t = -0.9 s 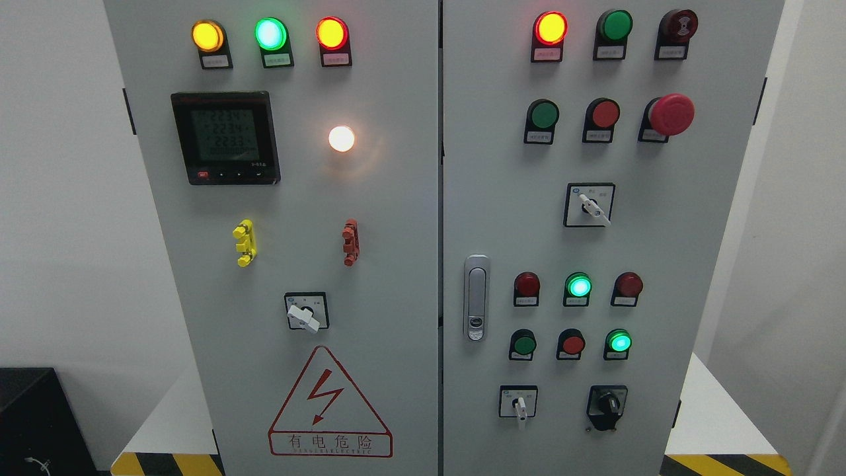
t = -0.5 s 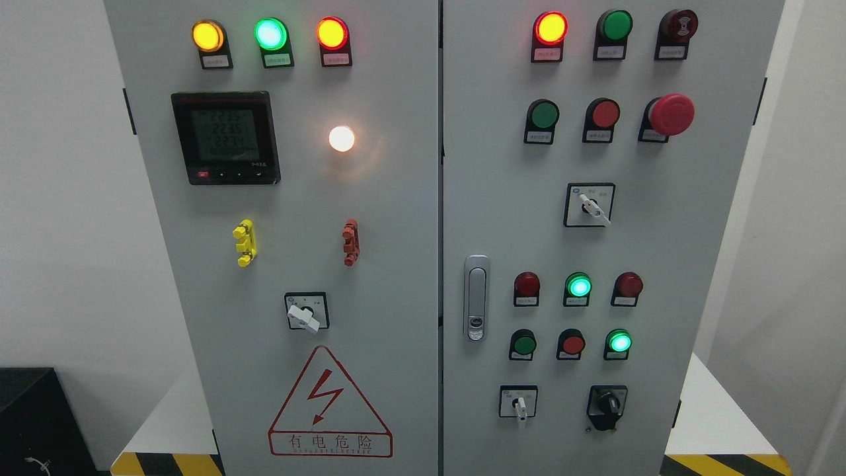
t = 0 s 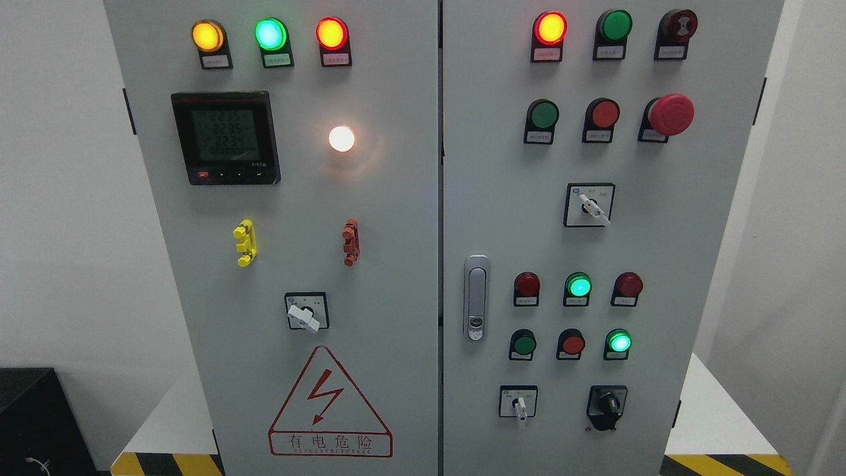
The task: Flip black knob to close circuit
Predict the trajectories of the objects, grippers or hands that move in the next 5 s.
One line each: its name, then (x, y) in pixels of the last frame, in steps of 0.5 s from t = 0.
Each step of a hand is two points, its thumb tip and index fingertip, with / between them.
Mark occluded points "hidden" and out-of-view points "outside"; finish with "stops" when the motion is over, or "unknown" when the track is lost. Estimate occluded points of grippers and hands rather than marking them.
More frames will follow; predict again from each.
right robot hand: outside outside outside outside outside outside outside (590, 463)/(641, 472) (590, 449)/(640, 459) (591, 434)/(642, 445) (594, 423)/(646, 434)

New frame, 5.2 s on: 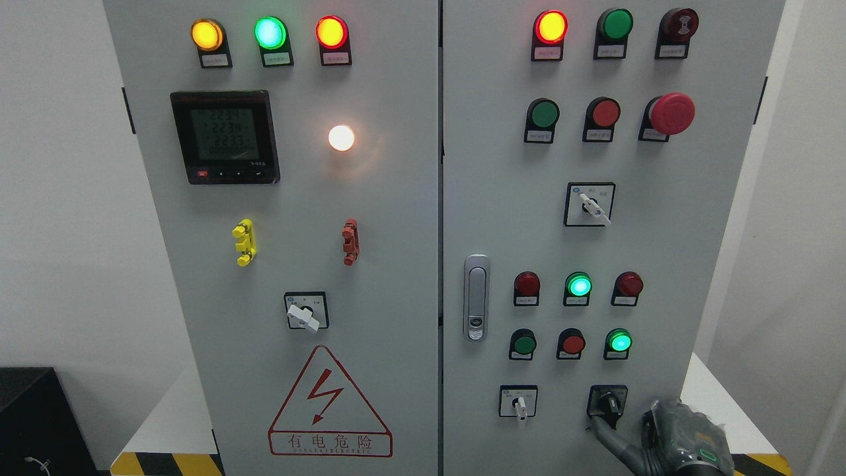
right robot hand: (595, 419)/(648, 430) (595, 416)/(649, 428) (602, 419)/(656, 428) (611, 423)/(664, 428) (615, 423)/(666, 427) (615, 422)/(666, 426) (613, 422)/(665, 426) (603, 420)/(657, 428) (595, 423)/(649, 433) (589, 429)/(641, 441) (594, 446)/(638, 463)

